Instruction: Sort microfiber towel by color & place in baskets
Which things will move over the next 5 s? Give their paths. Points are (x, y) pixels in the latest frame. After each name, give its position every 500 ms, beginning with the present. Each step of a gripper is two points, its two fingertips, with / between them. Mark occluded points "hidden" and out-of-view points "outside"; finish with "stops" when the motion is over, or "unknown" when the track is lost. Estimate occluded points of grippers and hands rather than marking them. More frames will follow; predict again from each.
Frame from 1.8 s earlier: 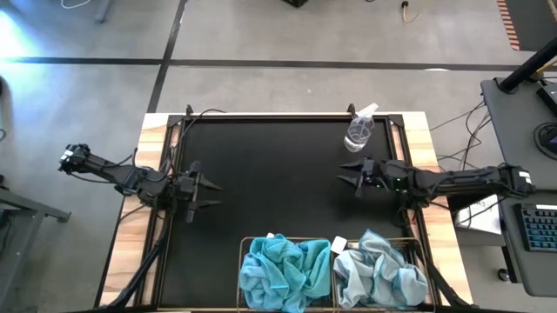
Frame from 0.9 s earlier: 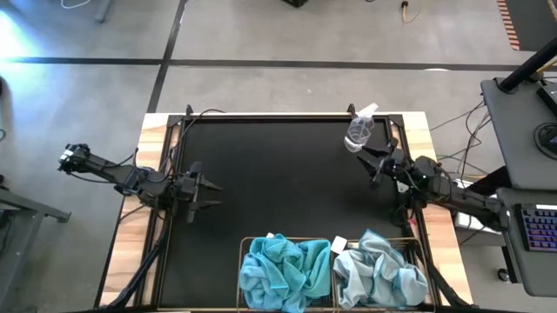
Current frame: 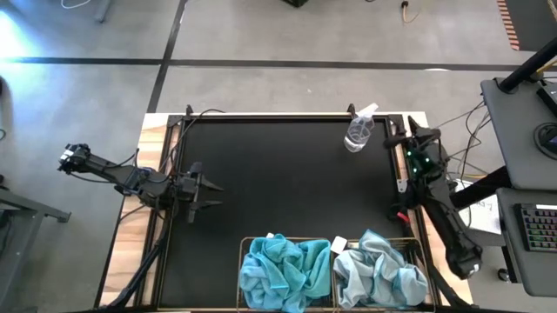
left gripper: (224, 190)/(222, 203) (224, 190)/(222, 203) (225, 190)/(223, 201) (226, 190)/(224, 200) (226, 188)/(224, 198) (226, 187)/(225, 197) (227, 189)/(226, 199) (215, 158)/(218, 166) (184, 118)/(191, 123) stops

